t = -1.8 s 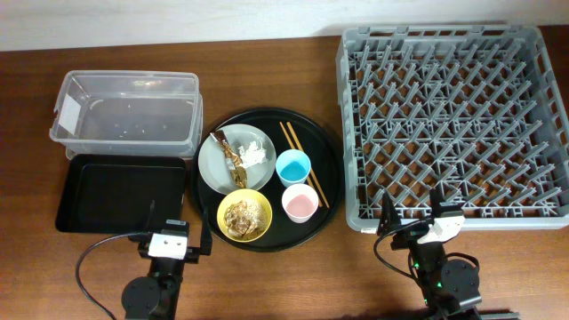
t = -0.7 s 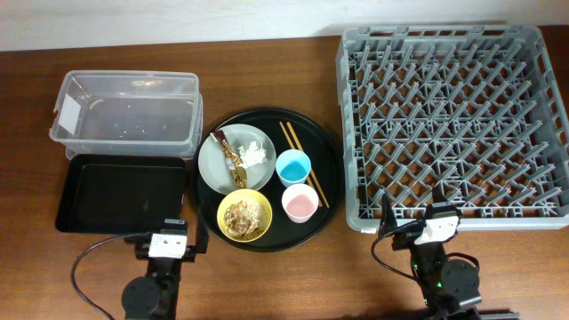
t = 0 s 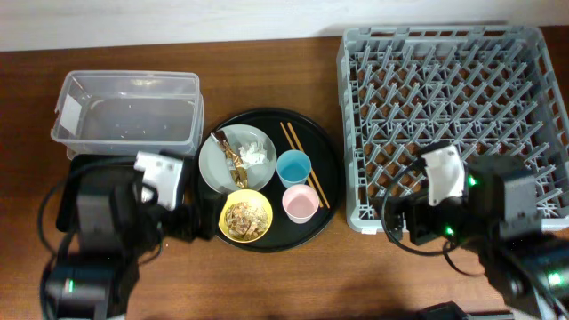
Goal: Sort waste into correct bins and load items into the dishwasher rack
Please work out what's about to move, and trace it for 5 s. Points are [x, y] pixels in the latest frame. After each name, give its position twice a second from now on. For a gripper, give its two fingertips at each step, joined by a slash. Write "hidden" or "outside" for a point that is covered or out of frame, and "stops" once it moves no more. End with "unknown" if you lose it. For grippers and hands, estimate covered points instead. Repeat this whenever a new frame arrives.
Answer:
pink cup: [300, 203] [300, 208] [296, 184] [315, 175] [367, 191] [399, 200] stops
blue cup: [293, 168] [293, 168] hidden hidden hidden [294, 167] [290, 155] [357, 156] [419, 181] [456, 196] [456, 196]
yellow bowl: [244, 215] [245, 216] [244, 215] [243, 215] [243, 215] [243, 215] [243, 215] [243, 215] [243, 215] [242, 214] [241, 191]
food scraps: [244, 219] [245, 220] [244, 219] [243, 219] [243, 219] [243, 219] [243, 219] [243, 219] [243, 219] [242, 217] [241, 195]
robot's left gripper: [175, 187]/[224, 202] [286, 203]/[293, 206] [279, 155]/[279, 155] [256, 153]/[280, 162] [244, 155]/[274, 163] [279, 175]/[285, 176] [302, 145]/[302, 145] [297, 146]/[309, 151] [274, 154]/[302, 157] [256, 193]/[284, 199] [267, 210]/[267, 210]
robot's right gripper: [375, 203]/[421, 186] [379, 185]/[424, 185] [323, 191]/[340, 153] [394, 182]/[418, 178] [394, 190]/[432, 201] [403, 178]/[449, 184] [317, 179]/[331, 143] [353, 176]/[368, 162] [455, 184]/[478, 194] [433, 165]/[471, 179] [413, 179]/[447, 181]

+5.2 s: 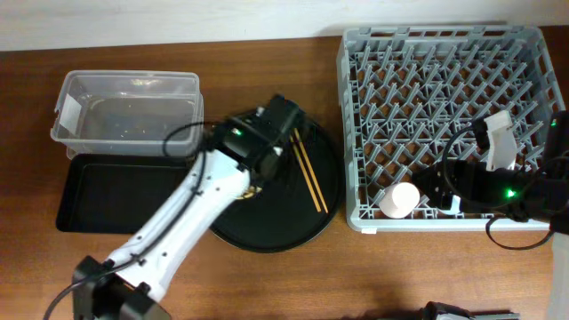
yellow bowl: [240, 174] [144, 166] [162, 177] [259, 211] [266, 213] stops
gold wrapper: hidden [235, 153] [235, 153] [235, 153] [235, 153] [220, 144] [192, 127] [164, 110] [156, 106] stops
crumpled white napkin: hidden [260, 148] [260, 148] [260, 148] hidden hidden hidden hidden [147, 129] stops
food scraps: [240, 178] [137, 188] [138, 203] [135, 198] stops
robot's left gripper: [272, 178]/[272, 178] [140, 156]/[140, 156] [154, 164]/[154, 164] [275, 213]/[296, 221] [267, 153]/[267, 153] [175, 98]/[218, 95] [235, 121]/[235, 121] [163, 96]/[205, 101] [184, 168]/[232, 178] [138, 184]/[199, 205] [179, 199]/[225, 218]
robot's right gripper: [413, 179]/[447, 181] [413, 179]/[447, 181] [413, 180]/[447, 183] [413, 180]/[447, 183] [412, 177]/[445, 181] [412, 180]/[444, 185] [411, 182]/[444, 187] [414, 173]/[448, 175] [413, 176]/[455, 174] [400, 151]/[432, 165] [397, 152]/[427, 169]

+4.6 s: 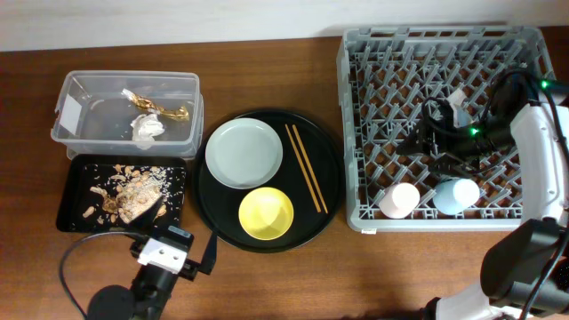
yellow bowl: [266, 213] [266, 213] [290, 199] [351, 163] [412, 126] [441, 114] [449, 116] [447, 110] [440, 104] [437, 106] [432, 119]
robot's left gripper: [161, 196]/[215, 218] [179, 199]/[225, 218] stops
robot's right gripper: [398, 151]/[427, 168] [397, 149]/[427, 167] [281, 205]/[301, 197] [422, 114]/[422, 114] [459, 114]/[465, 113] [448, 137]/[448, 137] [477, 104]/[500, 121] [501, 89]/[502, 89] [474, 100]/[475, 100] [495, 106]/[495, 106] [407, 118]/[424, 115]

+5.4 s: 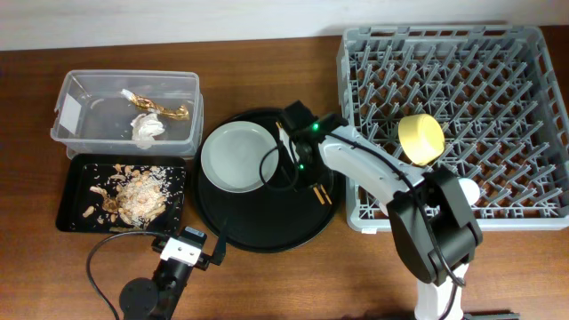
grey plate: [240, 156] [240, 156] [240, 156] [242, 156] [241, 168] [324, 147] [465, 98] stops
wooden chopstick: [300, 164] [309, 164] [309, 164] [346, 153] [362, 140] [363, 135] stops
wooden chopstick: [308, 163] [306, 140] [362, 132] stops
robot's right gripper: [295, 188]/[306, 183] [321, 174]/[321, 174] [305, 158]/[318, 153] [372, 118]/[372, 118] [265, 160]/[282, 159] [445, 89]/[445, 89] [468, 88]/[495, 83] [375, 184]/[432, 162] [370, 202]/[413, 187] stops

